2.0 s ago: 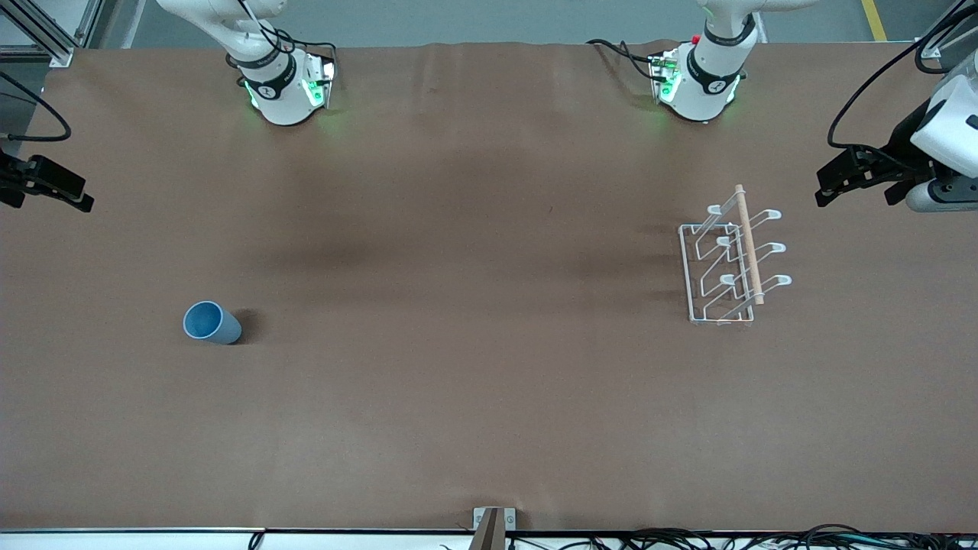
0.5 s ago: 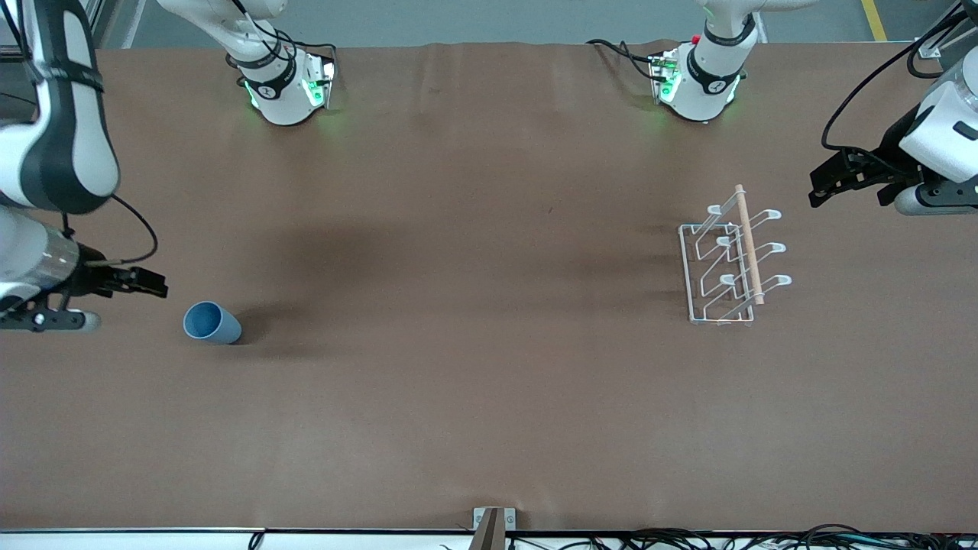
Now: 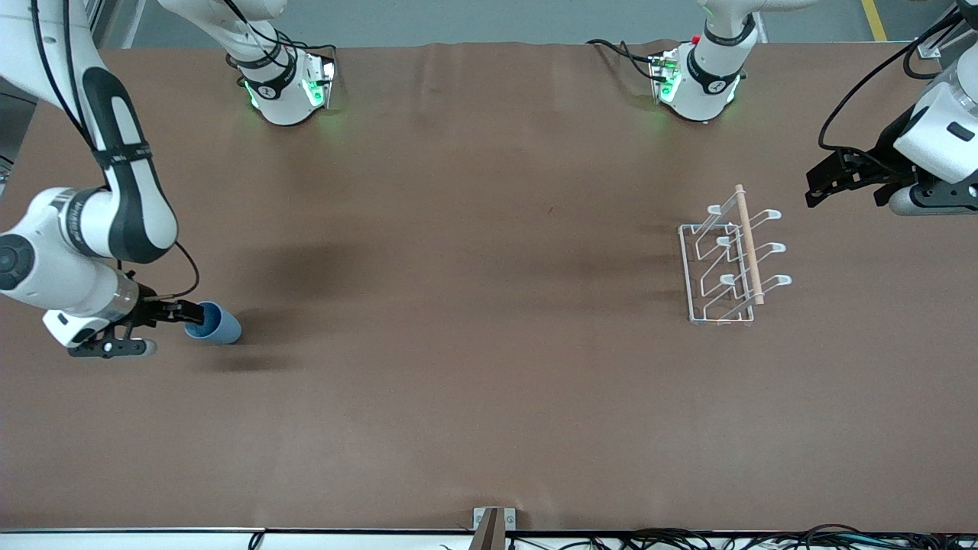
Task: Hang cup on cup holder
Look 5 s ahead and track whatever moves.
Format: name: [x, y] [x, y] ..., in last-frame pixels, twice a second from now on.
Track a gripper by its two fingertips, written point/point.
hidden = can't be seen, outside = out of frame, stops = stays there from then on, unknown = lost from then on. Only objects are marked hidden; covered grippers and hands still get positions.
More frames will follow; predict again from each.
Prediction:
blue cup: [212, 322] [214, 322] [214, 323] [210, 314] [267, 274] [383, 220] [449, 185] [471, 174] stops
robot's left gripper: [810, 203]/[873, 201] [802, 202]/[865, 201] [802, 202]/[865, 201] [801, 201]/[864, 201] [796, 200]/[859, 201] [733, 184]/[795, 205] [604, 146]/[648, 187] [517, 140]/[547, 186] [480, 136]/[502, 185] [460, 159]/[476, 200] [460, 160]/[475, 199]
robot's right gripper: [153, 322]/[197, 321] [174, 327]/[211, 325] [193, 327]/[198, 327] [169, 323]/[172, 323] [248, 276]/[250, 276] [372, 225]/[373, 224] [441, 185]/[442, 184] [463, 173]/[464, 172] stops

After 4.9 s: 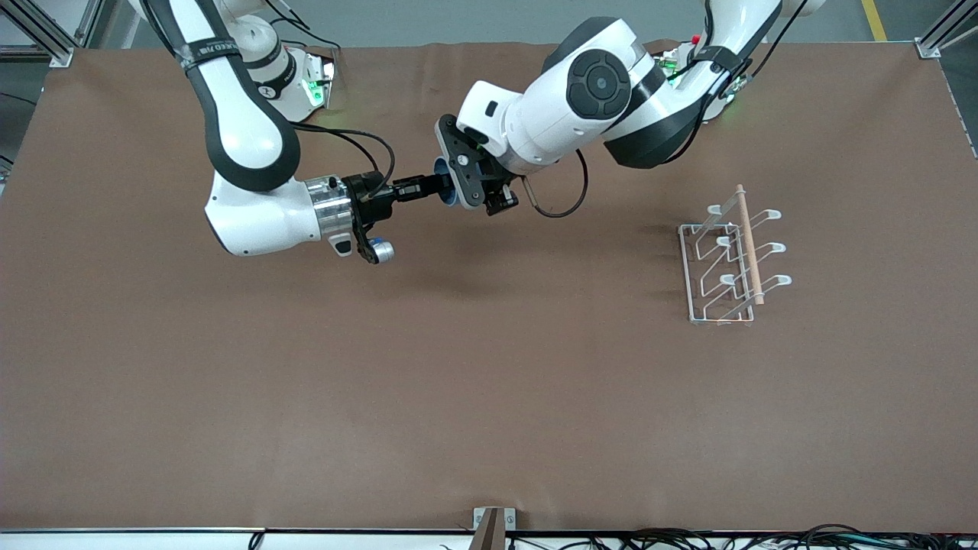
blue cup: [471, 177] [499, 186] [568, 199] [664, 218] [739, 259] [760, 278] hidden hidden [714, 292] stops
robot's left gripper: [460, 160]/[475, 199] [488, 164]/[503, 203] [563, 184]/[568, 223] [660, 205]/[666, 240] [743, 247]/[747, 283] [757, 265]/[758, 301] [740, 250]/[750, 291] [741, 260]/[776, 291] [746, 259]/[807, 267] [813, 200]/[877, 198] [838, 197]/[906, 194]
robot's right gripper: [461, 177]/[462, 176] [431, 181]/[448, 182] [277, 233]/[307, 240] [123, 260]/[169, 269] [26, 215]/[86, 223] [16, 212]/[76, 220] [25, 215]/[87, 222] stops

